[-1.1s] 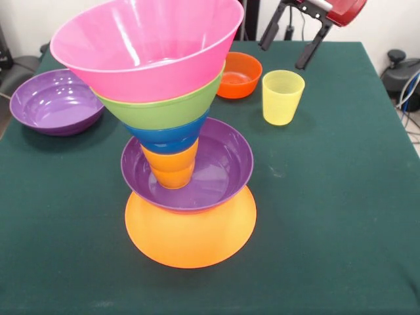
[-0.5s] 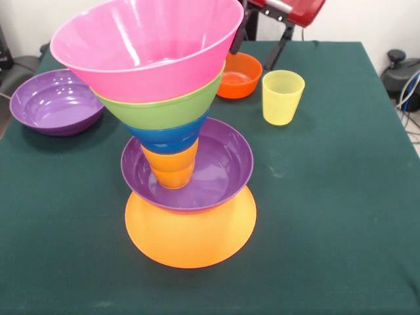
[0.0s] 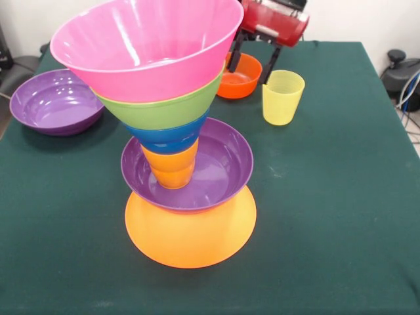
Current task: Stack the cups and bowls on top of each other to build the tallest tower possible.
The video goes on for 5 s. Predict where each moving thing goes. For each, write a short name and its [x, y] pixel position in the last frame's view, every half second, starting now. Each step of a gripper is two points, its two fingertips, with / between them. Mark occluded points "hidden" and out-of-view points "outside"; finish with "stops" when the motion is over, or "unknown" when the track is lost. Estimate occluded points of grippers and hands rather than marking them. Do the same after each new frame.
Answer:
gripper: [260, 82]/[237, 73] [251, 83]/[230, 75] [233, 76]/[212, 68] [214, 75]/[193, 68] [191, 76]/[171, 69] [174, 78]/[155, 73] [169, 82]/[150, 78] [163, 93]/[144, 89] [162, 94]/[143, 90] stops

